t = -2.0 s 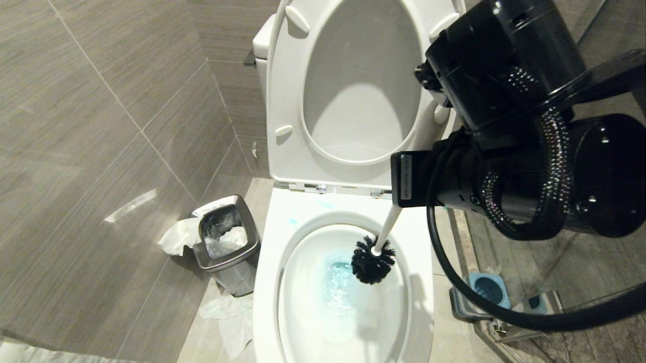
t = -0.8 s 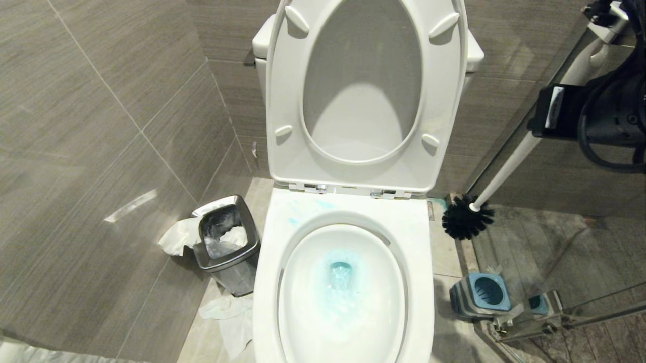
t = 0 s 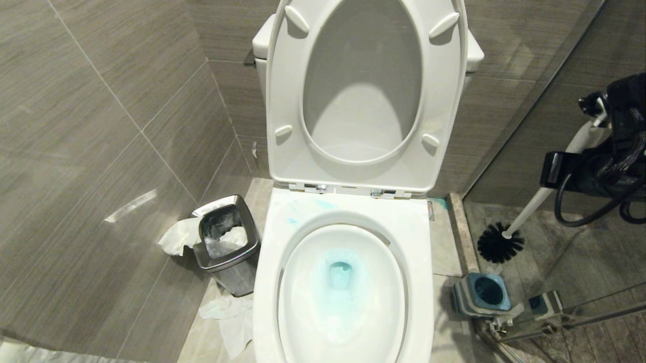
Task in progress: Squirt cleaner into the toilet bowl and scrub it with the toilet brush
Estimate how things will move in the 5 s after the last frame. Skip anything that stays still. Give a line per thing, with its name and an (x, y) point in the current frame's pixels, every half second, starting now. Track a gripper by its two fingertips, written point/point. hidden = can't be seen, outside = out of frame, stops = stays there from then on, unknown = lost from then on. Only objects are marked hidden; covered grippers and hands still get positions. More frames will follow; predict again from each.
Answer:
white toilet brush with black bristles: (544, 190) (532, 217) (520, 239) (514, 253) (512, 260) (511, 264) (512, 267) (514, 270) stops
robot's right gripper: (552, 173)/(561, 175) (540, 207)/(549, 209) (530, 222)/(537, 224) (524, 233)/(531, 235) (517, 242)/(524, 244) (512, 248)/(519, 249) (503, 248)/(529, 252) (500, 259)/(541, 264) (512, 281)/(564, 287) (522, 269)/(579, 271) (532, 243)/(590, 241)

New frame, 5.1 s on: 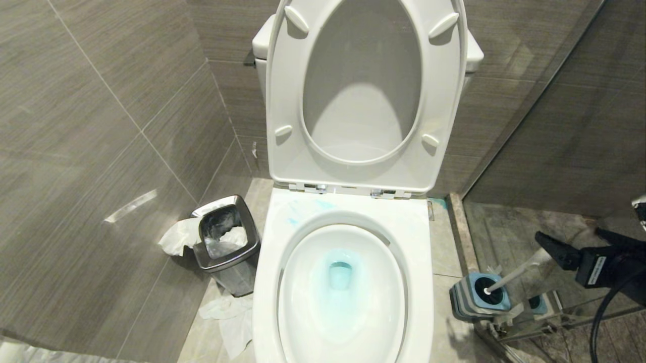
robot's right gripper: (537, 235)/(597, 233) (560, 199)/(627, 195) (572, 197)/(642, 193) (586, 196)/(632, 194) (610, 194)/(611, 194) outside outside outside outside outside outside

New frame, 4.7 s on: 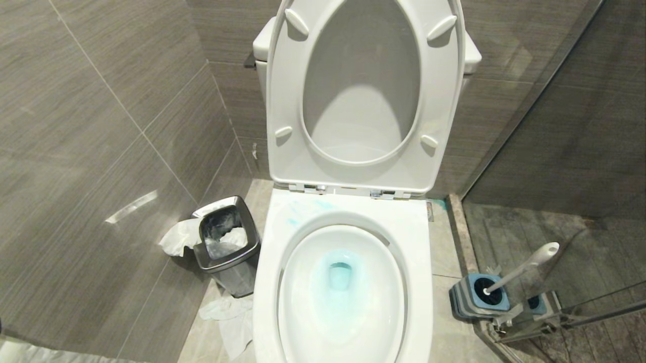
robot's left gripper: outside outside outside outside outside outside outside outside outside outside (41, 198)/(43, 199)

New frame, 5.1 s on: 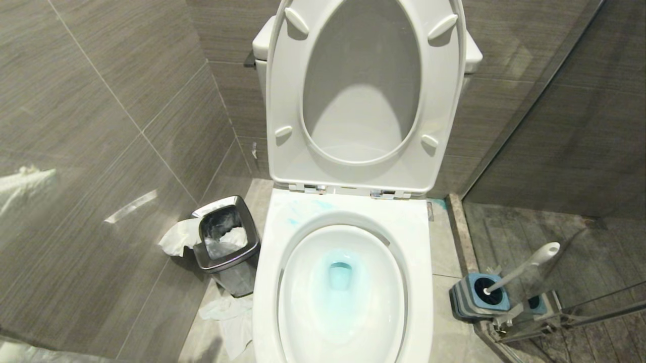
white toilet brush with black bristles: (518, 272) (518, 272) (518, 272) (518, 272) (518, 272) (518, 272) (522, 270) (532, 263) stops
white tissue: (22, 190) (75, 105) (120, 39) (148, 21) hidden hidden hidden hidden hidden hidden hidden
chrome flush lever: (249, 58) (249, 58) (249, 58) (249, 58) (249, 58) (249, 58) (244, 47) (232, 20) (229, 14) stops
robot's left gripper: (53, 176)/(55, 176) (111, 109)/(113, 109) (152, 36)/(153, 36) (156, 19)/(157, 19) (187, 44)/(188, 44) (194, 47)/(196, 47) (187, 20)/(188, 20) outside outside outside outside

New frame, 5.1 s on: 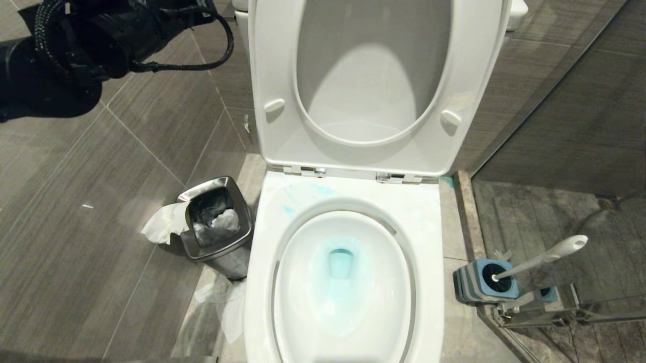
robot's left gripper: outside outside outside outside outside outside outside (230, 6)/(232, 6) (241, 30)/(242, 30) (245, 44)/(247, 44) (245, 39)/(246, 39)

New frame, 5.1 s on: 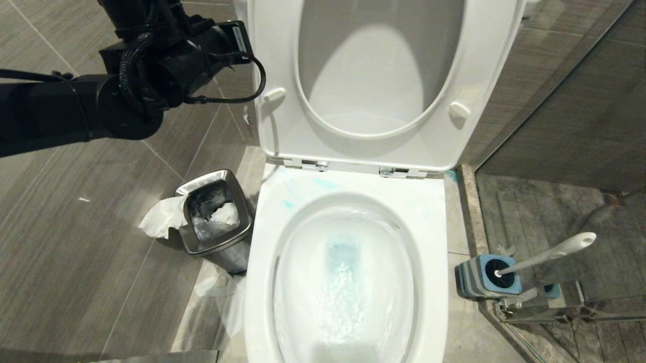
robot's left gripper: (244, 39)/(246, 39) (239, 29)/(240, 29) (224, 7)/(226, 7) outside outside outside outside outside outside outside outside

